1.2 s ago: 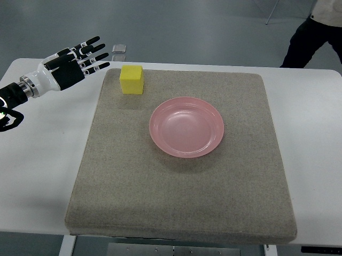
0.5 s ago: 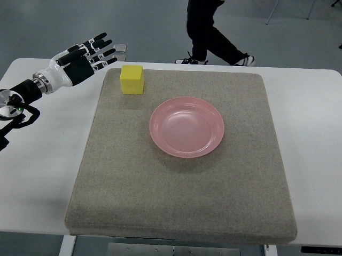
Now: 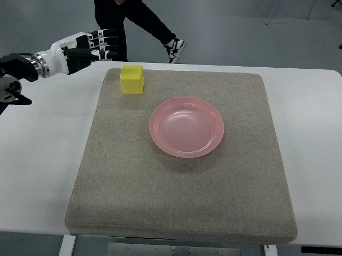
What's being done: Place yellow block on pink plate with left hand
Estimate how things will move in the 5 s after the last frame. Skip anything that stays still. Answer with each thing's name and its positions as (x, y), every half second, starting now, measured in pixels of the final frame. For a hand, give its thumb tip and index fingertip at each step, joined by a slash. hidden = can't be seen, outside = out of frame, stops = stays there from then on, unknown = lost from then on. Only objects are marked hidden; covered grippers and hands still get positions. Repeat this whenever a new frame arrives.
yellow block: (132, 79) (132, 79) (132, 79) (132, 79) (134, 76) (136, 71) (160, 85) (175, 106) (182, 122) stops
black and white robot hand: (118, 55)/(118, 31) (114, 77)/(120, 41) (122, 88)/(129, 54) (132, 93)/(140, 60) (137, 88)/(142, 59) (139, 82)/(143, 56) (159, 97)/(167, 65) (172, 117)/(186, 86) (177, 132)/(196, 105) (175, 123)/(202, 88) (164, 105)/(193, 66)

